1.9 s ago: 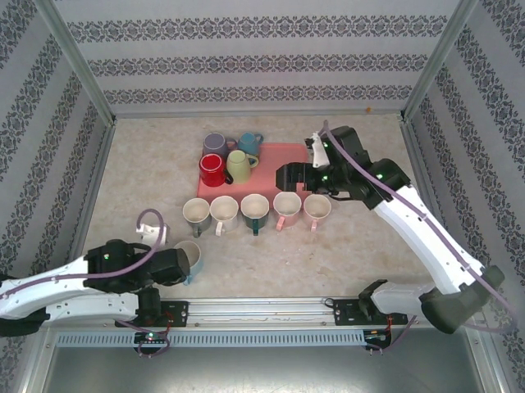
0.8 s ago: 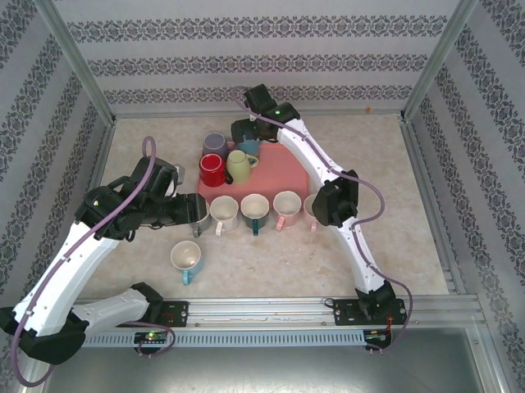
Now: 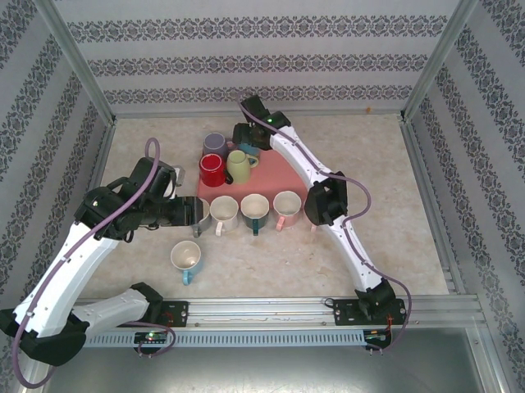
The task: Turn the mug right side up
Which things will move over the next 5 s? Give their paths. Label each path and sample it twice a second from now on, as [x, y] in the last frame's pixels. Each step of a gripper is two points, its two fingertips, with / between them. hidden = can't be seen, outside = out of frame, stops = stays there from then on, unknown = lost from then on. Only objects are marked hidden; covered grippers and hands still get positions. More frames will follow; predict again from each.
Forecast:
blue flower-patterned mug: [250, 145] [267, 152] [270, 153] [271, 153] [272, 155] [263, 149] [254, 142] [260, 166] [264, 188] [265, 195] [265, 195]
robot's left gripper: [178, 211]/[199, 211] [176, 214]/[197, 214] [174, 214]/[195, 214] [171, 213]/[193, 213] [171, 212]/[192, 211] [172, 199]/[193, 199] [184, 180]/[203, 179] [215, 194]/[224, 185] [230, 195]/[232, 183] [234, 199]/[236, 186] [237, 201]/[239, 188]
robot's right gripper: [241, 138]/[262, 141] [259, 142]/[276, 142] [259, 139]/[285, 145] [267, 139]/[284, 147] [265, 140]/[280, 146] [268, 112]/[286, 111] [256, 152]/[267, 134] [258, 184]/[263, 160] [269, 211]/[268, 189] [272, 219]/[269, 198] [269, 220]/[265, 200]

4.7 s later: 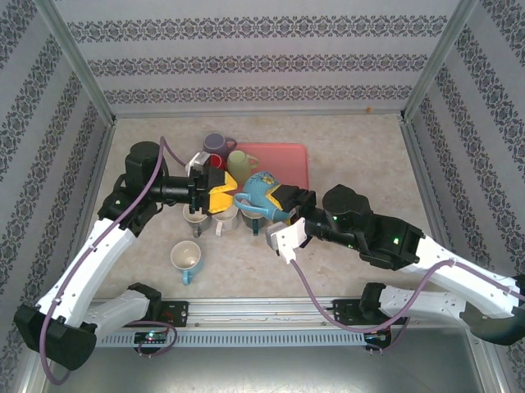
blue flower-patterned mug: [265, 196] [266, 194] [267, 191] [259, 184] [238, 192] [230, 225] [239, 246] [235, 248] [231, 250] [227, 252] [226, 253]
robot's left gripper: [235, 199]/[237, 186] [243, 201]/[246, 189] [251, 196]/[251, 192] [246, 187]/[247, 184] [212, 183]/[215, 183] [219, 233]/[223, 236] [226, 248]/[230, 251] [222, 256]/[225, 259] [219, 257]/[222, 260] [216, 257]/[219, 260] [214, 257]/[219, 261]
robot's right gripper: [271, 219]/[268, 199] [268, 219]/[264, 200] [272, 214]/[268, 195] [273, 218]/[271, 184] [282, 167]/[308, 131] [280, 138]/[314, 119] [276, 145]/[309, 131] [273, 155]/[305, 142] stops

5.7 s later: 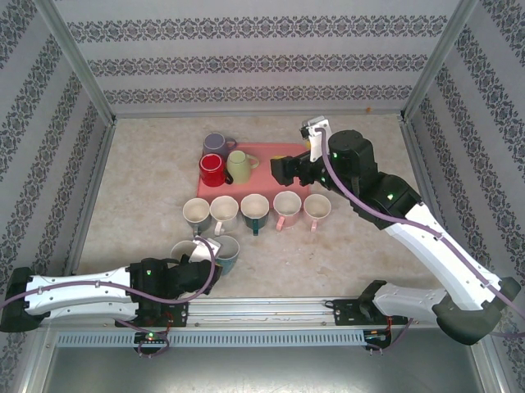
robot's left gripper: [211, 262]/[219, 266] [209, 263]/[219, 269] [208, 263]/[220, 270] [210, 267]/[219, 273] [209, 259]/[222, 267] [205, 249]/[221, 258] [185, 200]/[204, 200] [187, 201]/[205, 199] [185, 207]/[204, 206] [182, 205]/[200, 206] [181, 205]/[199, 205]
robot's right gripper: [275, 158]/[306, 145] [276, 158]/[307, 146] [276, 159]/[307, 146] [277, 159]/[308, 146] [279, 158]/[308, 147] [278, 158]/[307, 146] [252, 149]/[278, 134] [235, 161]/[247, 136] [232, 167]/[234, 141] [236, 172]/[239, 148] [234, 168]/[237, 151]

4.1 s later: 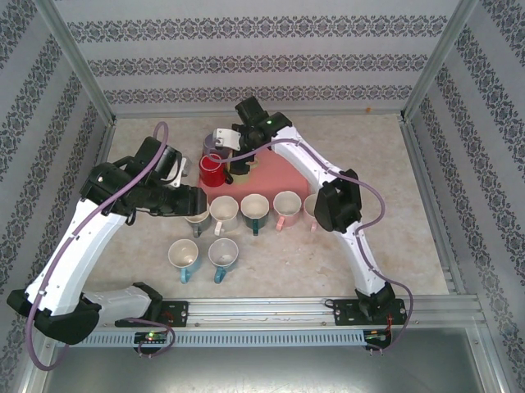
light green mug: [240, 166] [241, 165] [243, 164] [245, 150] [248, 114] [256, 105] [255, 116] [253, 121] [251, 128] [272, 186] [279, 245]
robot's left gripper: [184, 207]/[203, 206] [181, 205]/[200, 205] [180, 204]/[199, 205] [183, 201]/[201, 201] [188, 192]/[206, 190] [212, 179]/[230, 176] [234, 152]/[242, 150] [243, 141]/[246, 139] [244, 147]/[245, 146] [251, 187]/[254, 188] [265, 255]/[268, 257]
robot's right gripper: [231, 168]/[233, 141] [237, 172]/[240, 148] [234, 167]/[237, 152] [242, 151]/[249, 137] [251, 101]/[266, 97] [269, 88]/[274, 105] [270, 96]/[270, 115] [269, 109]/[269, 128] [268, 113]/[269, 133] [315, 121]/[335, 140] [316, 156]/[346, 166]

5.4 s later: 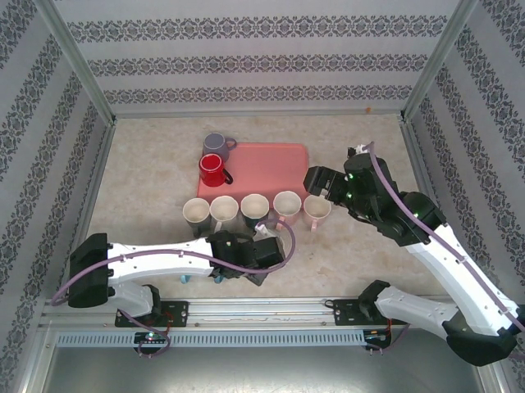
light green mug: [269, 251] [266, 251] [264, 251] [261, 251] stops
robot's left gripper: [256, 263]/[260, 265] [254, 264]/[257, 266] [249, 265]/[253, 266] [246, 262]/[256, 266] [248, 247]/[259, 252] [202, 191]/[218, 188] [193, 165]/[222, 153] [197, 157]/[221, 143] [195, 174]/[219, 161] [202, 173]/[222, 160] [203, 171]/[225, 154]
robot's right gripper: [311, 176]/[341, 186] [303, 172]/[334, 183] [300, 171]/[329, 181] [301, 174]/[330, 185] [298, 177]/[328, 184] [280, 166]/[307, 161] [278, 173]/[308, 169] [290, 188]/[320, 185] [293, 190]/[323, 188] stops

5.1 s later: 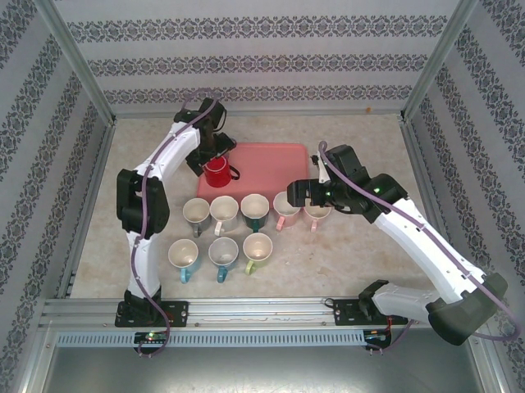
red mug with black handle: [218, 171] [218, 172] [218, 172] [218, 172] [218, 172] [217, 173] [216, 174] [215, 169] [216, 150] [225, 121] [233, 113]
robot's left gripper: [204, 170]/[226, 153] [209, 166]/[229, 148] [208, 167]/[229, 149] [207, 168]/[226, 149] [207, 176]/[226, 157] [208, 180]/[225, 162] [206, 180]/[222, 164] [205, 180]/[220, 164] [200, 150]/[217, 130] [218, 127]/[230, 116] [227, 119]/[231, 122]
robot's right gripper: [293, 193]/[322, 192] [293, 196]/[322, 194] [293, 195]/[323, 194] [293, 195]/[322, 194] [292, 196]/[321, 195] [292, 197]/[322, 195] [293, 198]/[322, 197] [294, 197]/[324, 196] [299, 184]/[330, 182] [277, 154]/[291, 158] [260, 149]/[267, 160]

